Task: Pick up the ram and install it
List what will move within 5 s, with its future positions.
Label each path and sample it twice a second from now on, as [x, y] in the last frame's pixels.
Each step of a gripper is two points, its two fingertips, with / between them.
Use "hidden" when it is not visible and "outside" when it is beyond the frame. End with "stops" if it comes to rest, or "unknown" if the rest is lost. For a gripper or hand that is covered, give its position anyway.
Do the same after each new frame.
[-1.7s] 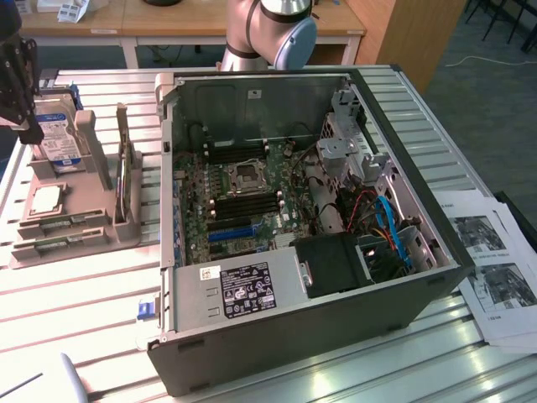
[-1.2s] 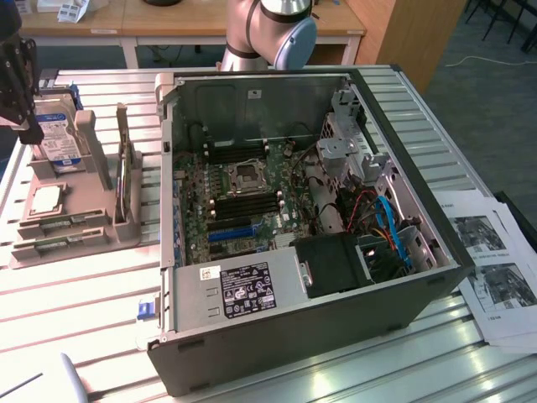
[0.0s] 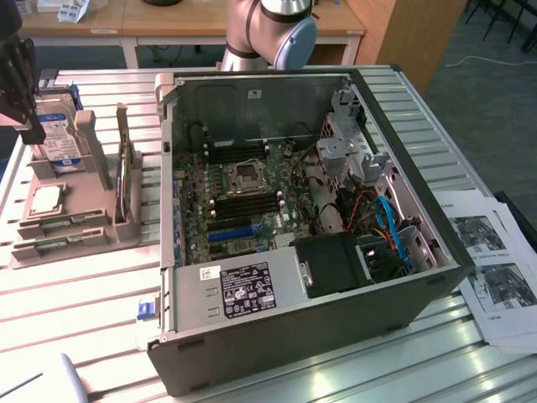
black robot gripper: [33, 144]/[36, 139] [33, 144]/[36, 139] [33, 145]/[36, 139] [33, 145]/[36, 139] [36, 151]/[39, 145] [40, 157]/[42, 151] [42, 163]/[45, 156] [45, 169]/[47, 162] [47, 175]/[49, 167] [50, 179]/[52, 172] [53, 183]/[54, 176]

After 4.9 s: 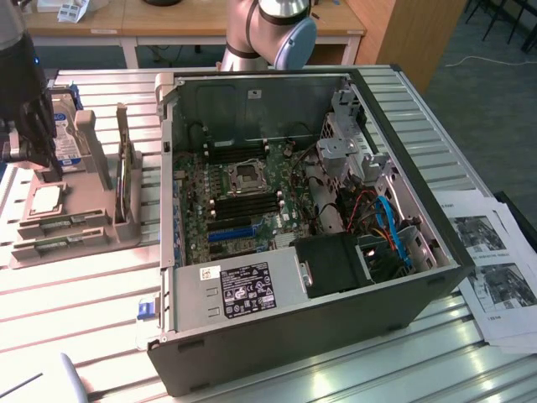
black robot gripper: [52, 182]/[54, 175] [55, 187]/[57, 180] [57, 193]/[60, 185] [60, 197]/[62, 190] [61, 200]/[63, 193] [62, 204]/[63, 196] [60, 208]/[63, 200] [59, 212]/[62, 204] [59, 215]/[61, 207] stops

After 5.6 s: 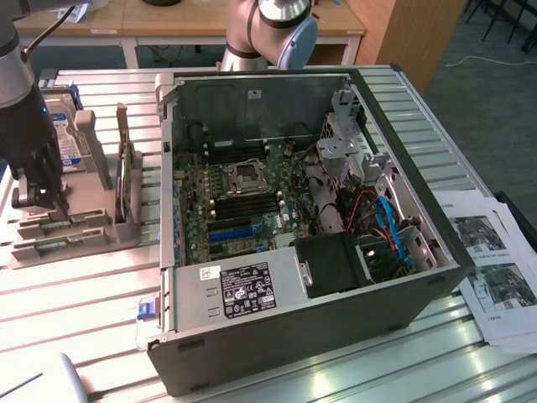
black robot gripper: [58, 221]/[60, 212] [58, 222]/[61, 212] [59, 222]/[61, 213] [60, 226]/[63, 216] [62, 229]/[64, 219] [63, 232]/[66, 223] [65, 235]/[67, 225] [65, 238]/[67, 228] [66, 240]/[68, 230] stops

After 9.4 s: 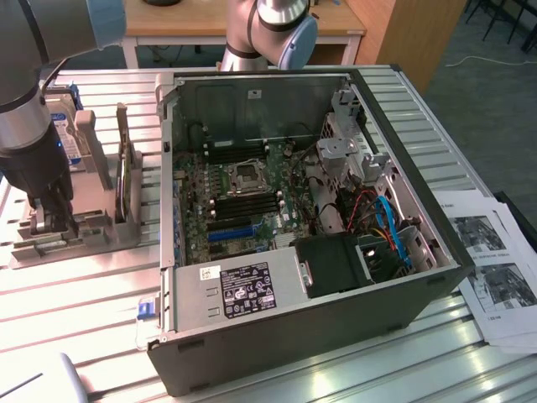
green RAM stick: [60, 241] [55, 233] [50, 225] [45, 217] [39, 209] [33, 197] [26, 185] [19, 173] [13, 160] [6, 150] [1, 138]
black robot gripper: [69, 239]/[70, 236] [64, 231]/[65, 228] [60, 223]/[60, 220] [55, 215]/[56, 211] [50, 207]/[51, 203] [43, 194]/[44, 190] [36, 181]/[37, 178] [28, 168]/[30, 165] [21, 155]/[23, 152] [14, 145]/[16, 141] [7, 133]/[9, 130]

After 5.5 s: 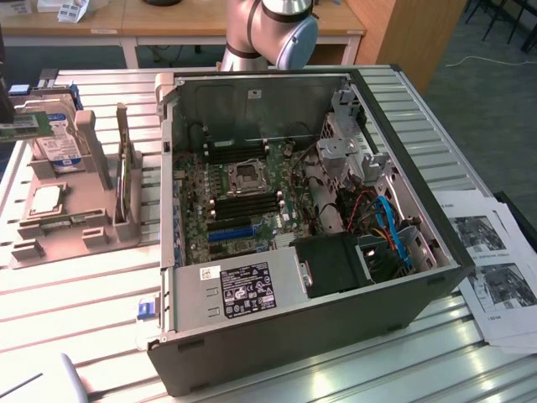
green RAM stick: [0, 128] [0, 128] [0, 128] [5, 127] [14, 127] [24, 126] [36, 125] [47, 125] [58, 124] [70, 123] [83, 122]
black robot gripper: [2, 123]/[3, 120] [2, 123]/[3, 120] [6, 123]/[8, 120] [15, 122]/[16, 119] [25, 122]/[26, 118] [36, 121]/[38, 118] [49, 120]/[50, 117] [61, 120]/[63, 116] [74, 119]/[75, 116] [87, 118]/[87, 115] [100, 118]/[101, 114]

